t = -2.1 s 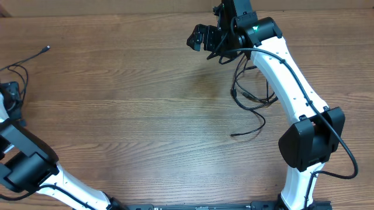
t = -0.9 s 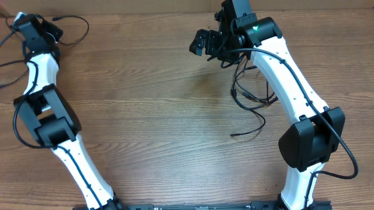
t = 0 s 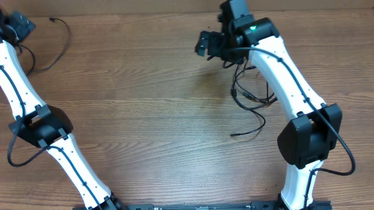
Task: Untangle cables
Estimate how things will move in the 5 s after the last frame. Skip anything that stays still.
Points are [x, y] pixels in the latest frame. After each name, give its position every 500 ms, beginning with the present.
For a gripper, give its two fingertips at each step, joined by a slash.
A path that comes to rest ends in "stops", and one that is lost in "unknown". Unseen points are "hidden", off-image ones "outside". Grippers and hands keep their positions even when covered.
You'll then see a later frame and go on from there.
black cable with black plugs: [257, 82] [257, 82] [257, 82] [257, 82] [244, 74] [231, 67] [220, 61] [212, 56] [204, 52] [231, 70] [234, 78]
black cable with silver plugs: [259, 96] [259, 96] [259, 96] [259, 96] [249, 88] [239, 81] [229, 71] [220, 58] [215, 61] [257, 66] [263, 70]
robot's left gripper: [6, 39]/[25, 17] [88, 12]/outside [201, 17]/[229, 23] [229, 42]/[252, 53] [242, 60]/[248, 64] [224, 56]/[224, 56] [211, 20]/[211, 20] [213, 16]/[213, 16] [199, 11]/[199, 11] [109, 6]/[109, 6] [97, 9]/[101, 8]
robot's right gripper: [201, 49]/[227, 56] [261, 46]/[287, 62] [289, 50]/[313, 69] [290, 51]/[314, 70] [290, 50]/[314, 70] [286, 50]/[310, 70] [239, 55]/[262, 69] [213, 51]/[235, 62] [215, 57]/[216, 57] [276, 71]/[276, 72] [272, 71]/[272, 71]

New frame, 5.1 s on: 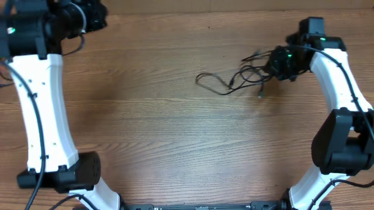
black cable with black plugs: [233, 79] [229, 77] [225, 76] [223, 73] [225, 67] [215, 58] [186, 64] [146, 52] [117, 47] [115, 52] [91, 67]
black cable with silver plugs: [262, 71] [258, 71] [255, 70] [250, 69] [244, 72] [247, 76] [244, 79] [236, 77] [228, 77] [217, 81] [243, 85]
robot's left gripper: [112, 13]/[112, 13] [173, 56]/[196, 45] [209, 85]/[229, 65] [216, 89]/[232, 64] [225, 67]/[225, 67] [197, 61]/[197, 61] [142, 41]/[142, 41] [95, 31]/[95, 31] [60, 27]/[60, 27] [71, 17]/[71, 17] outside
robot's right gripper: [264, 69]/[264, 69] [257, 65]/[257, 65] [255, 65]/[255, 65] [256, 65]/[256, 65] [244, 69]/[244, 69] [252, 66]/[254, 68] [257, 71]/[263, 75] [260, 79]/[262, 80] [243, 65]/[260, 75] [226, 78]/[234, 81] [275, 89]/[275, 89]

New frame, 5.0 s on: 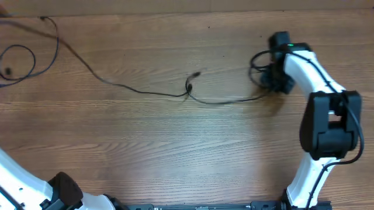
black cable with black plugs: [91, 67] [7, 131] [1, 57] [48, 32] [87, 24] [89, 29] [99, 31] [109, 32] [115, 33] stops
black cable with silver plugs: [243, 85] [276, 83] [265, 79] [252, 75] [249, 72] [245, 73] [226, 77] [207, 82] [193, 87] [190, 91] [193, 91]
robot's left gripper: outside outside outside outside outside outside [111, 23]/[112, 23] [104, 37]/[128, 33] [108, 20]/[132, 14] [139, 31]/[161, 27] [170, 57]/[195, 66]
robot's right gripper: [275, 89]/[275, 89] [302, 99]/[302, 99] [282, 94]/[283, 94] [266, 87]/[268, 88] [264, 85]/[266, 87] [263, 83]/[266, 85] [261, 85]/[262, 85] [236, 87]/[236, 87] [201, 100]/[201, 100] [209, 70]/[228, 79] [248, 62]/[269, 80]

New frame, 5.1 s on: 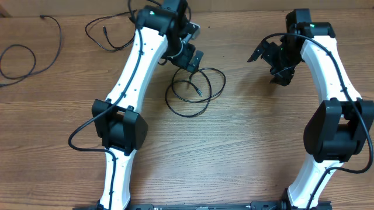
black cable with silver plugs: [193, 91] [193, 91] [193, 91] [193, 91] [193, 91] [193, 91] [187, 91] [148, 94] [77, 103] [44, 111] [65, 116]
robot's left gripper: [172, 60]/[197, 69] [162, 47]/[192, 61] [159, 83]/[188, 90] [188, 82]/[210, 95] [208, 95]/[218, 104] [203, 99]/[209, 104] [203, 102]/[203, 102] [160, 92]/[160, 92] [68, 107]/[68, 107] [55, 97]/[55, 97] [58, 122]/[59, 121]

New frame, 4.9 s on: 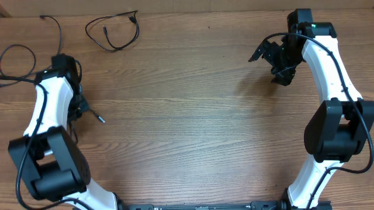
robot's left gripper: [65, 121]/[65, 121] [42, 114]/[46, 112] [49, 81]/[77, 72] [90, 44]/[123, 42] [70, 83]/[113, 83] [78, 158]/[119, 155] [86, 164]/[125, 163] [97, 153]/[133, 156] [105, 126]/[138, 131] [109, 121]/[140, 126] [108, 121]/[139, 126]

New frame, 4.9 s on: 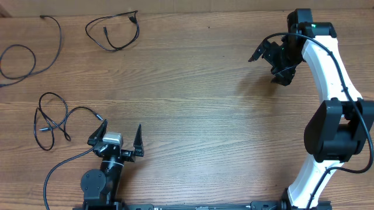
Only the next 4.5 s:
robot's right gripper: [251, 62]/[272, 80] [251, 62]/[271, 80] [251, 62]/[271, 80] [252, 64]/[273, 82] [252, 72]/[276, 86] [259, 61]/[287, 70] [264, 52]/[296, 54] [267, 78]/[301, 75] [270, 113]/[303, 108] [270, 116]/[300, 112]

